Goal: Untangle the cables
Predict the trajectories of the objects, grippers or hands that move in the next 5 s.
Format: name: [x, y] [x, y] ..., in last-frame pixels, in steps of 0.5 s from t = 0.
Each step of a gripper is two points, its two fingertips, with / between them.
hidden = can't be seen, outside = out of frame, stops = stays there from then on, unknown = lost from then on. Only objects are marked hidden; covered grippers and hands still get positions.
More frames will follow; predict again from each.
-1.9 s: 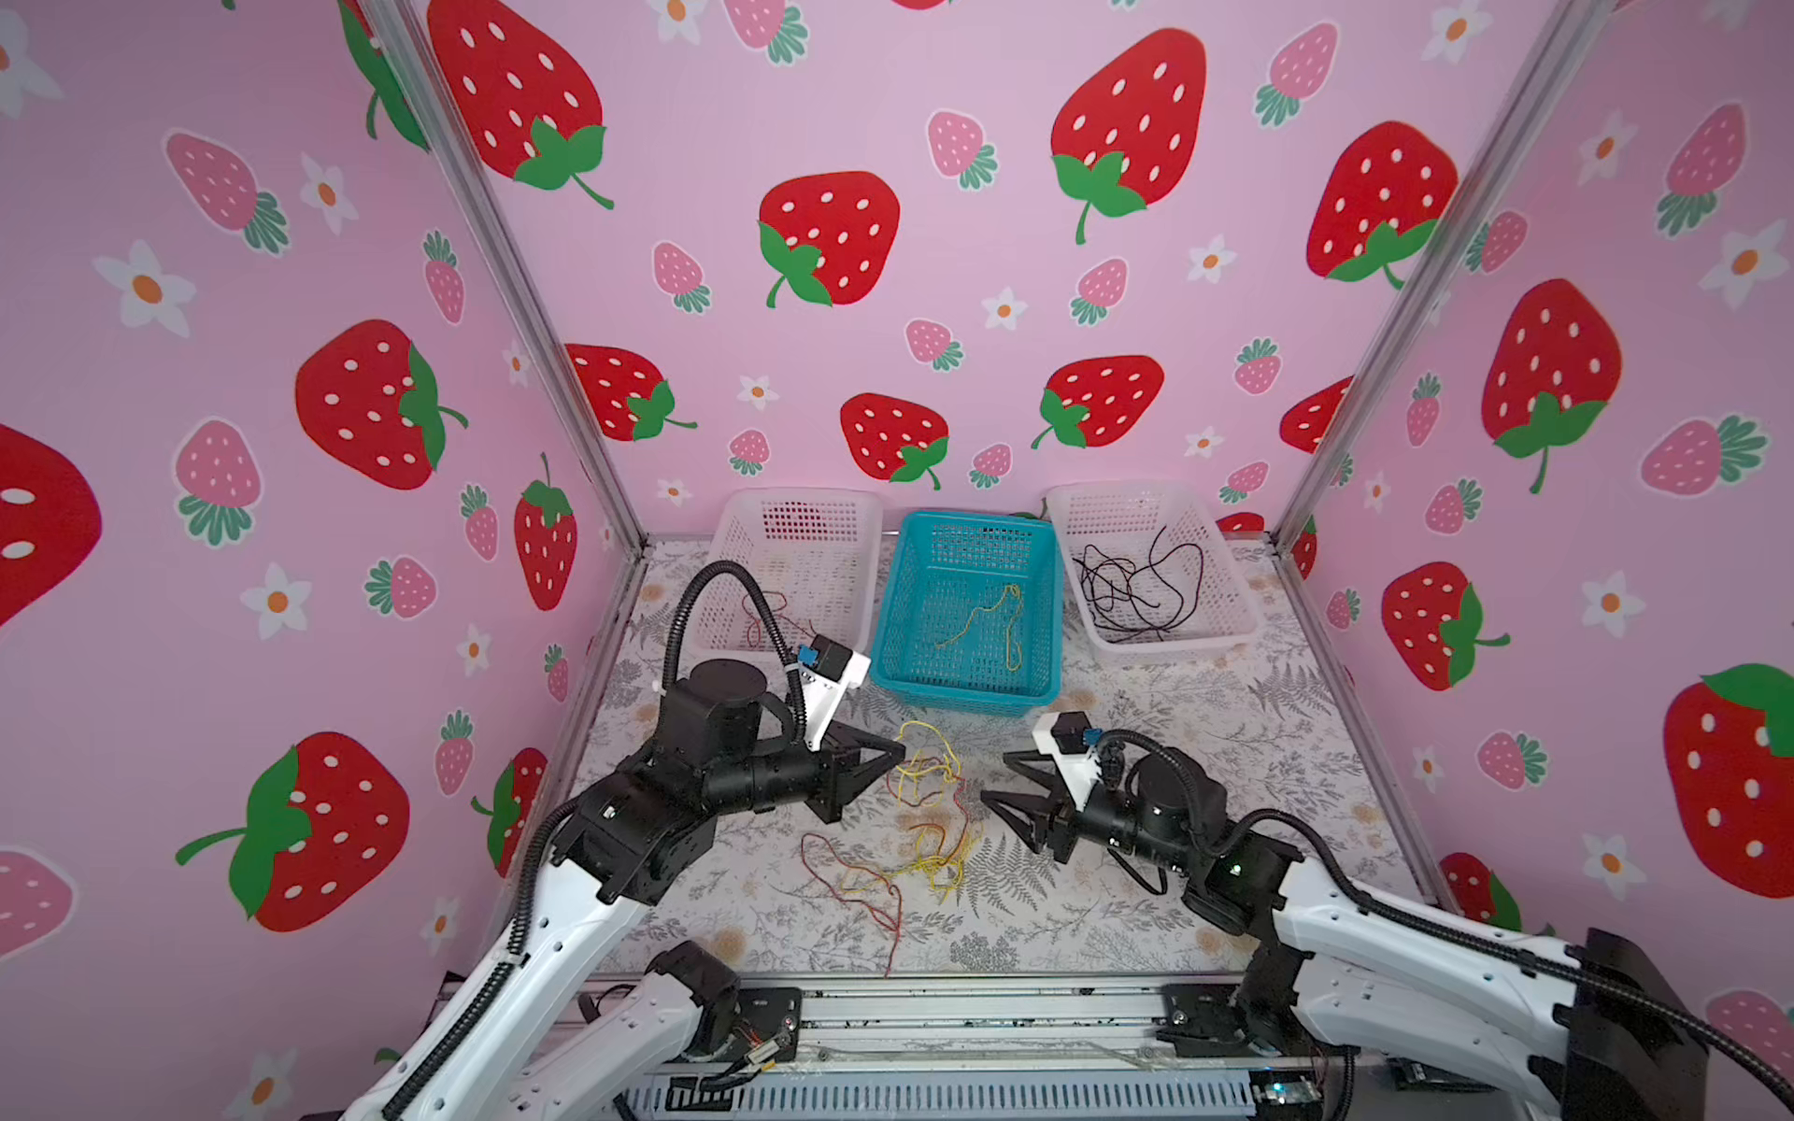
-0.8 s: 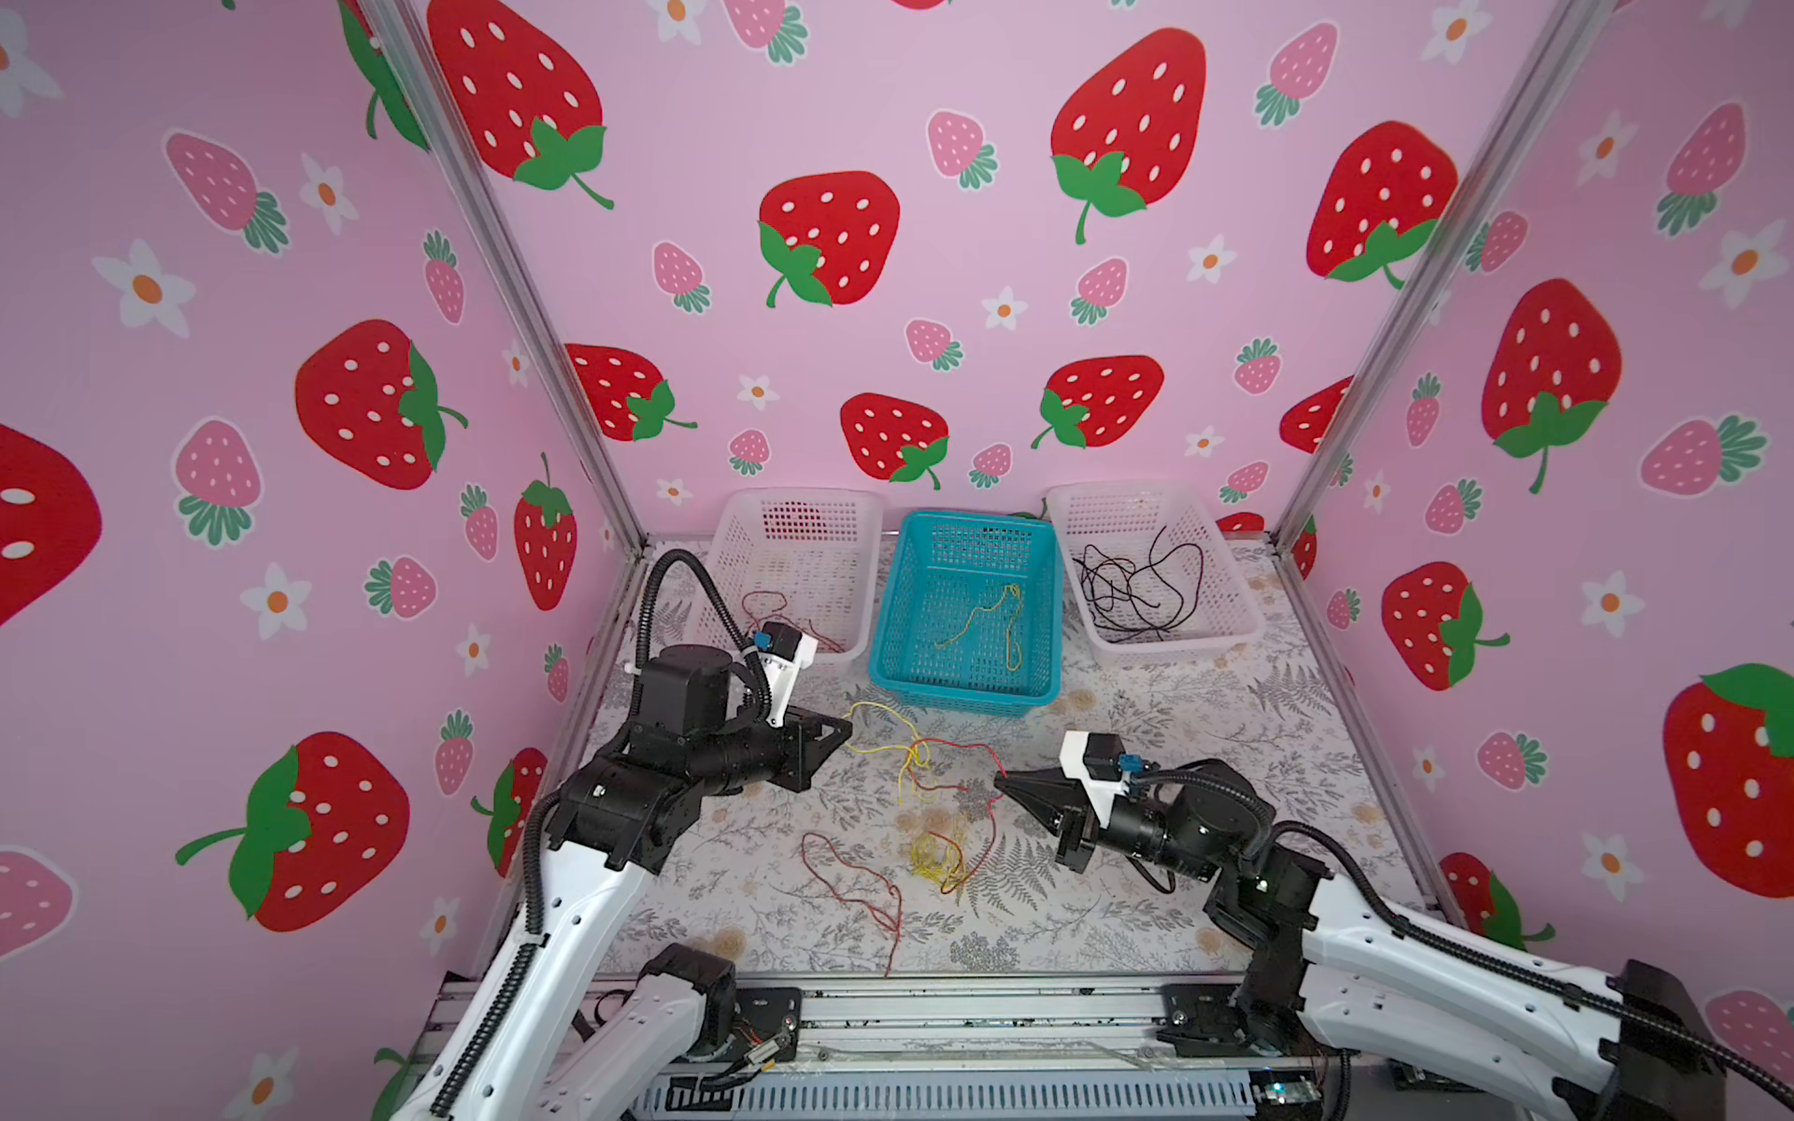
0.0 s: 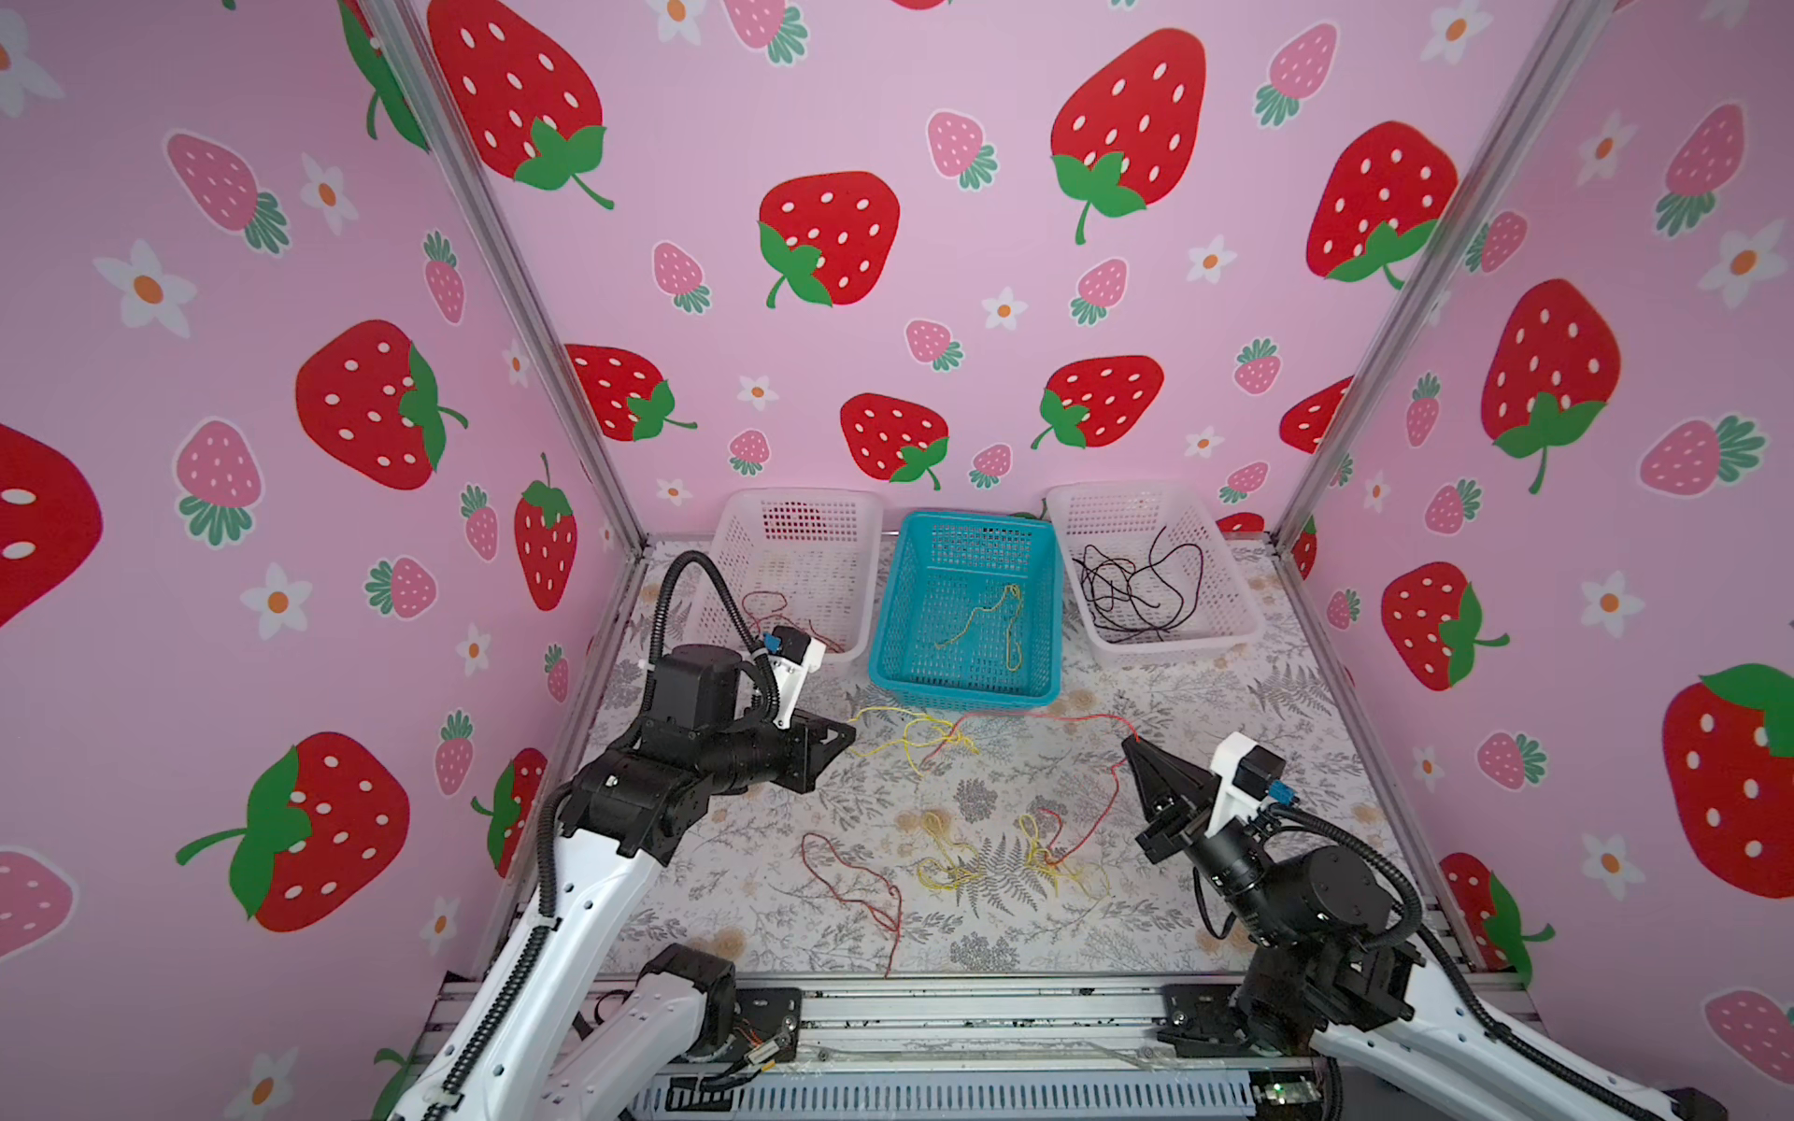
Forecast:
yellow cable: [911, 731] [895, 700] [904, 653] [943, 612] [964, 622] stops
red cable: [1057, 771] [1085, 741] [1103, 724] [1104, 725] [1107, 723] [1113, 719] [1112, 710] [1115, 700] [1101, 695] [1085, 707] [1079, 709]
yellow cable: [1037, 846] [1027, 825] [1028, 822] [1038, 828] [1033, 813] [1037, 813] [1043, 811] [1036, 793] [1019, 802] [1013, 830] [1004, 820]
robot's left gripper: [850, 733]/[850, 733] [833, 732]/[833, 732] [858, 635]/[858, 635] [915, 597]/[915, 597] [934, 599]/[946, 599] [921, 598]/[951, 601] [919, 710]/[950, 722] [961, 777]/[987, 802] [990, 797]/[1009, 843] [999, 807]/[1011, 845] [1003, 816]/[1008, 833]
robot's right gripper: [1131, 736]/[1132, 736] [1179, 721]/[1179, 721] [1157, 729]/[1157, 729] [1158, 730]/[1158, 730] [1163, 732]/[1164, 732] [1172, 727]/[1172, 727] [1177, 719]/[1178, 719] [1180, 705]/[1181, 704] [1173, 694]/[1173, 694] [1153, 696]/[1153, 696] [1156, 697]/[1156, 697]

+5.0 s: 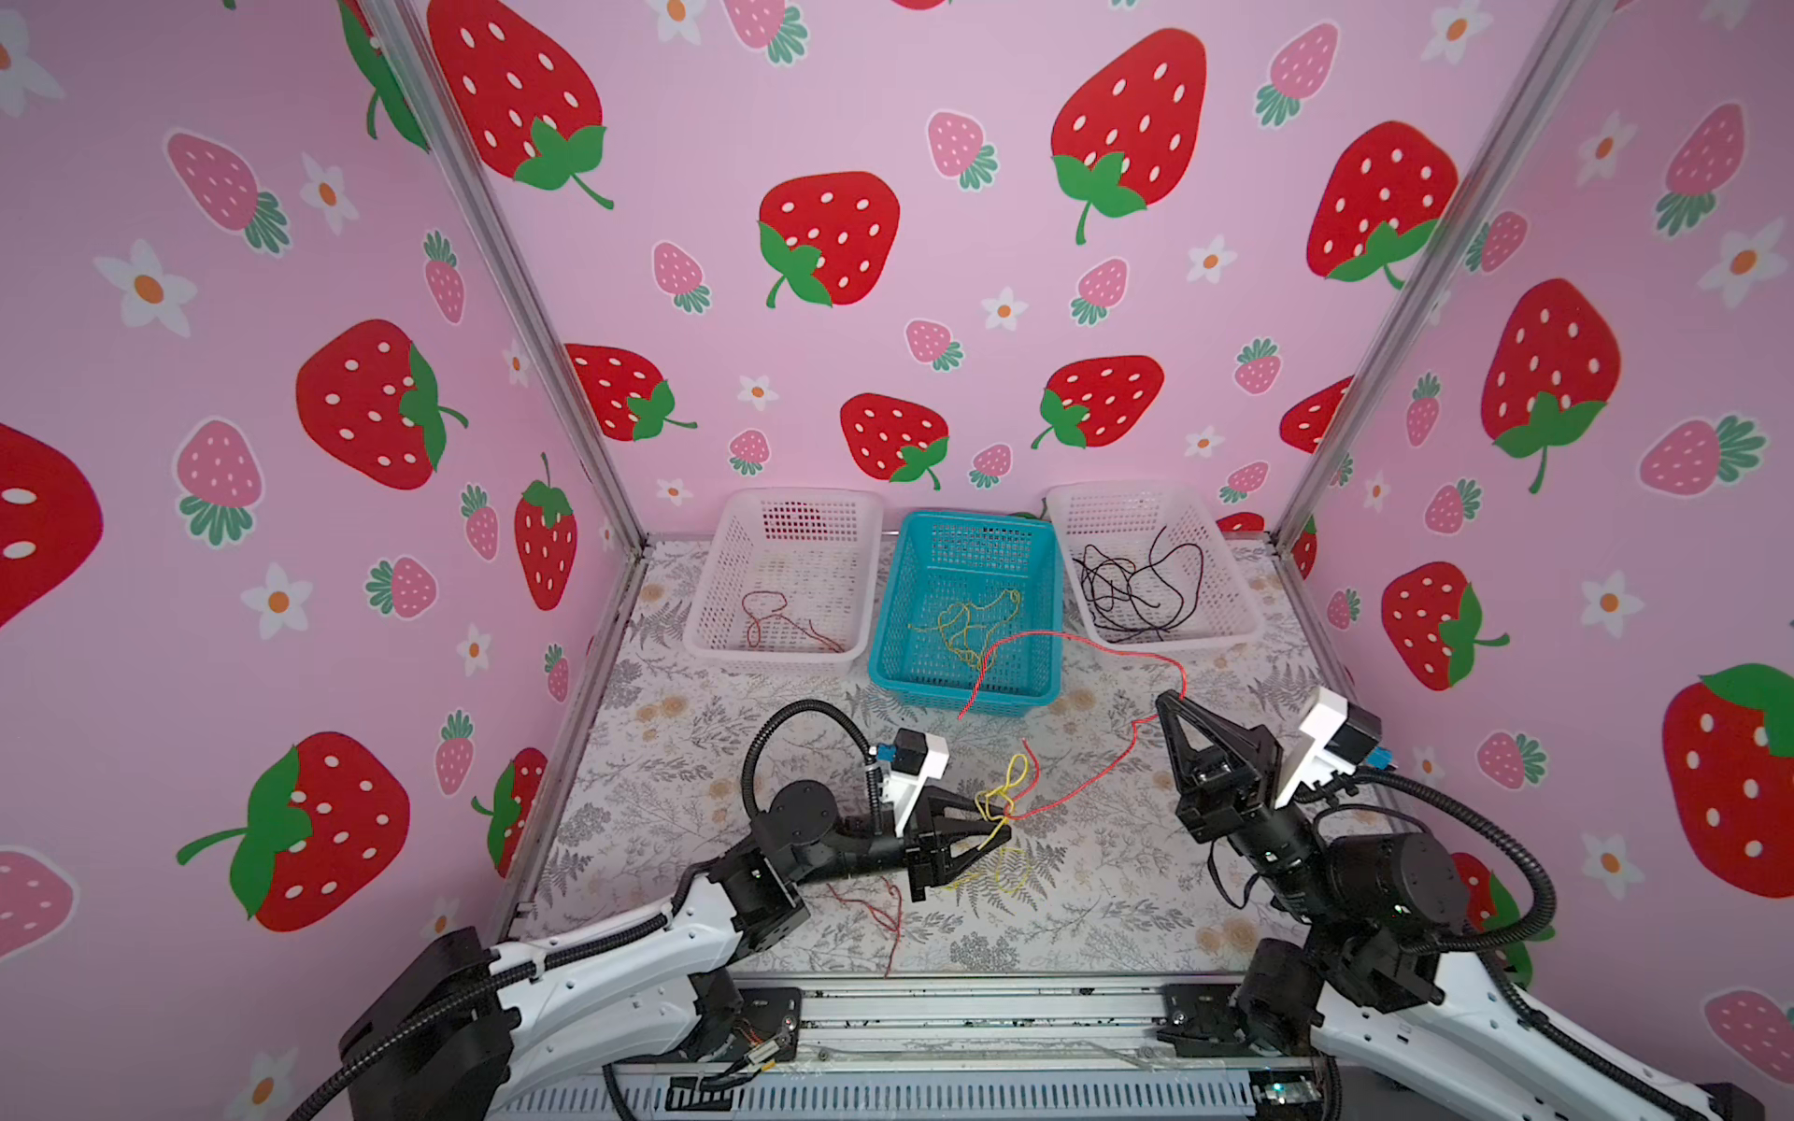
red cable: [1079, 709] [1081, 709] [1092, 710] [1107, 711] [1122, 712] [1123, 728] [1121, 740] [1111, 743] [1035, 709] [899, 615] [807, 568]
yellow cable: [1004, 818] [995, 814] [975, 797] [949, 772] [923, 748] [933, 658] [962, 605] [958, 629] [944, 644] stops
robot's left gripper: [1003, 816]/[1008, 833] [1006, 824]/[1006, 825] [987, 830]/[987, 830] [954, 814]/[955, 815] [907, 781]/[908, 781] [909, 676]/[910, 677] [952, 611]/[953, 612] [956, 607]/[971, 610] [884, 555]/[949, 568] [707, 652]/[789, 643] [664, 714]/[746, 693]
robot's right gripper: [1156, 697]/[1157, 696] [1156, 698]/[1157, 698] [1180, 698]/[1180, 698] [1225, 692]/[1225, 692] [1196, 697]/[1196, 696] [1202, 718]/[1202, 718] [1205, 723]/[1206, 723] [1198, 725]/[1198, 725] [1113, 702]/[1113, 702] [963, 556]/[963, 556] [839, 497]/[839, 497]

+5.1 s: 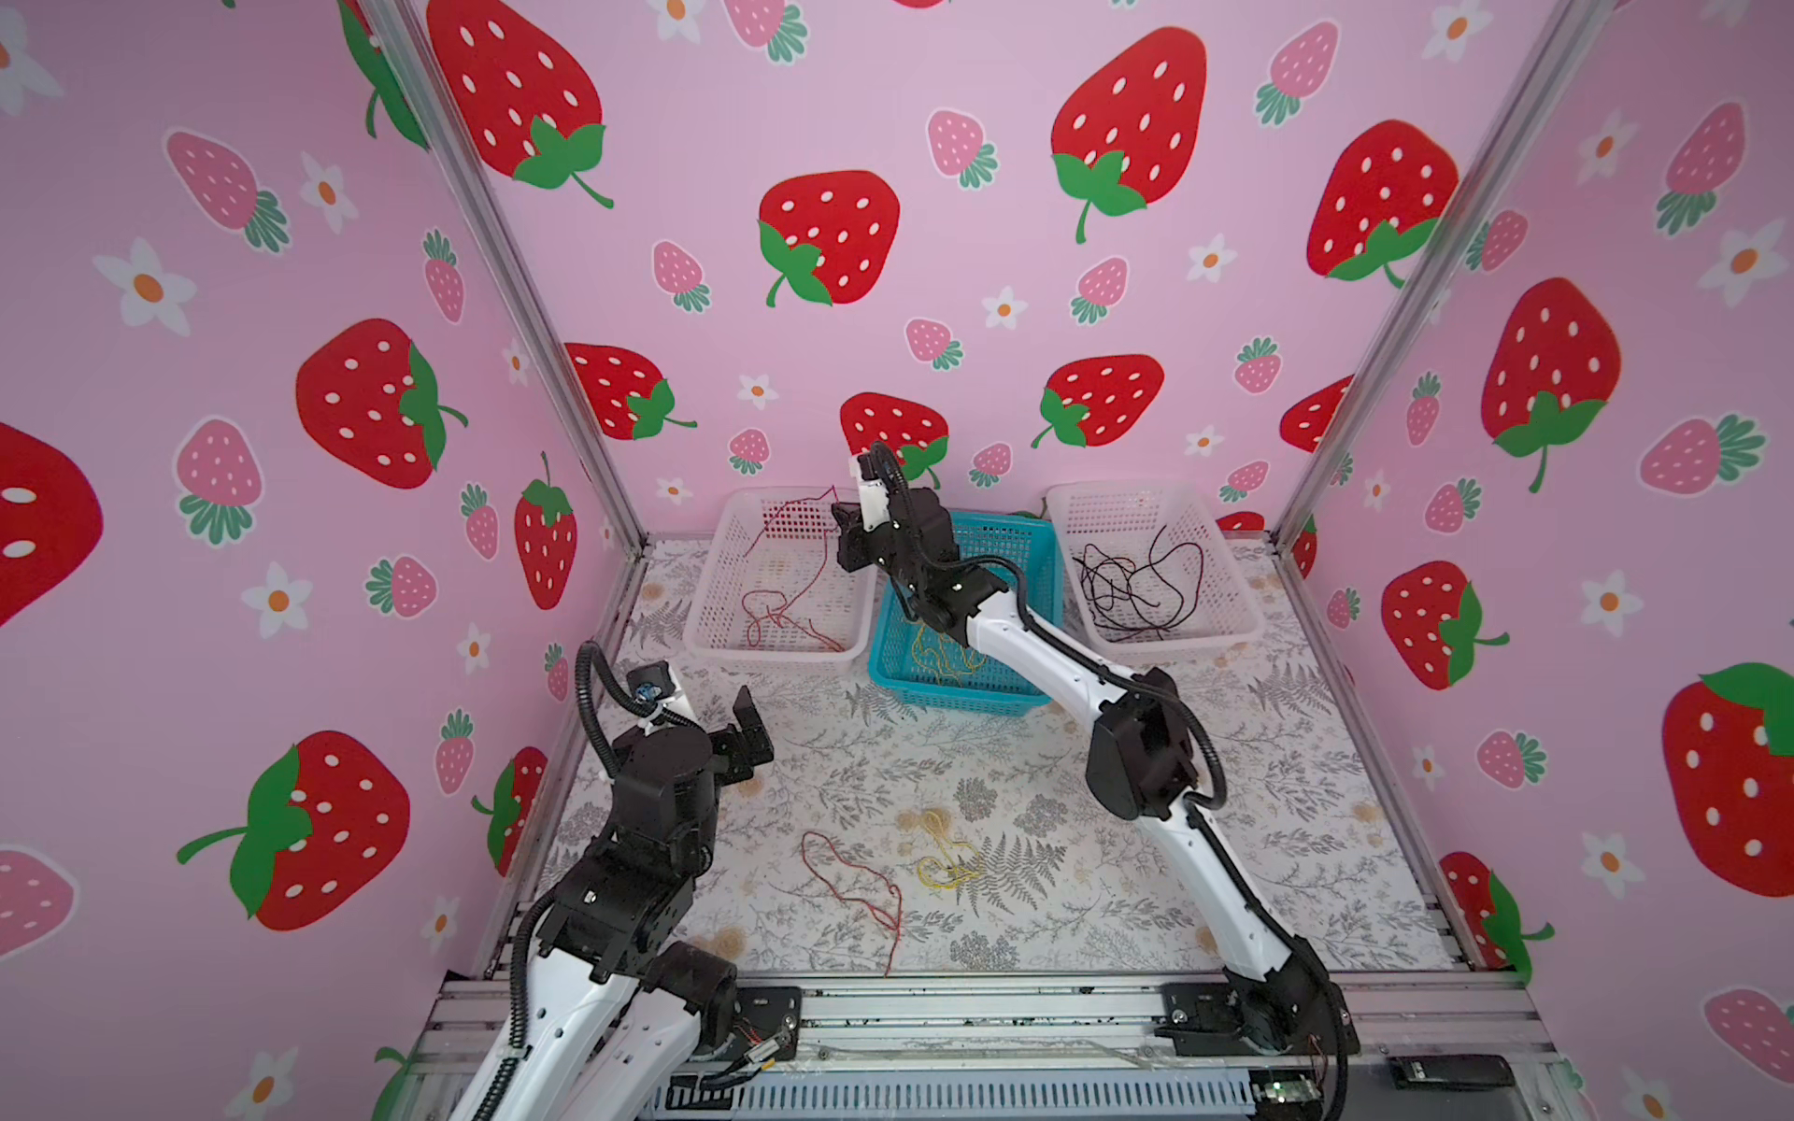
red cable: [796, 563] [793, 603] stops
yellow cable: [947, 872] [947, 872] [947, 872] [947, 872] [947, 872] [952, 867] [963, 774] [974, 628] [975, 639] stops
red cable: [855, 894] [855, 894] [855, 894] [855, 894] [855, 894] [855, 894] [855, 894] [855, 894] [841, 911] [833, 902] [816, 751]
robot's left gripper: [662, 714]/[744, 692] [661, 715]/[743, 692] [668, 721]/[749, 700] [730, 783]/[799, 752] [753, 823]/[814, 787] [778, 841]/[836, 810] [796, 846]/[843, 823] [813, 847]/[839, 836] [823, 843]/[832, 840] [821, 832]/[821, 832] [799, 673]/[800, 673]
robot's right gripper: [834, 507]/[834, 507] [817, 554]/[850, 542] [865, 685]/[896, 653] [951, 857]/[979, 824] [950, 871]/[972, 845] [959, 868]/[962, 865] [974, 788]/[975, 787] [995, 615]/[996, 615] [983, 630]/[986, 629] [979, 614]/[1021, 602] [1042, 643]/[1091, 632]

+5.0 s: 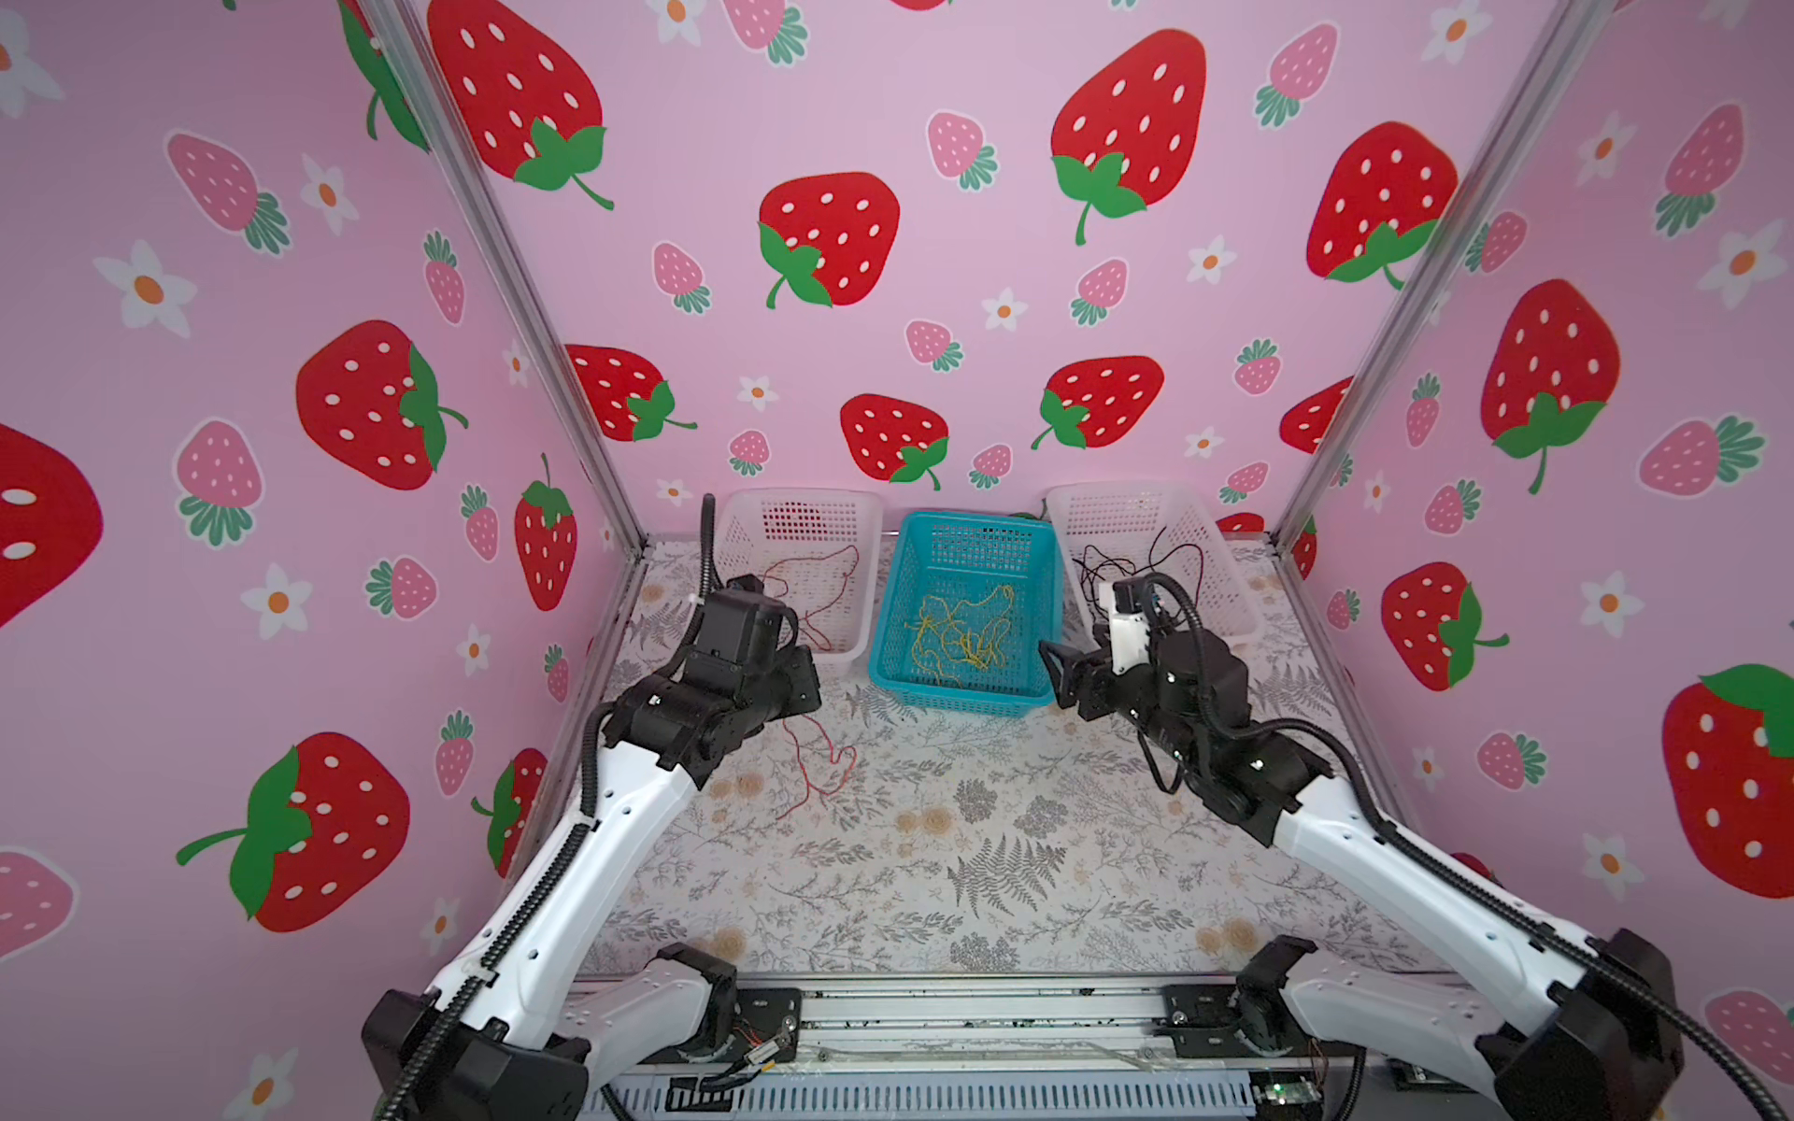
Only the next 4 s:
red cable: [816, 751] [793, 605] stops
robot's left gripper: [799, 673]/[800, 673] [780, 534]/[781, 534] [780, 539]/[803, 537] [719, 558]/[792, 543] [703, 716]/[774, 706] [682, 717]/[751, 703] [694, 706]/[760, 693] [703, 700]/[767, 689] [708, 698]/[772, 689]
robot's right gripper: [1042, 643]/[1091, 632] [1068, 685]/[1116, 669] [1089, 713]/[1139, 695] [1153, 695]/[1230, 698] [1199, 673]/[1277, 691] stops

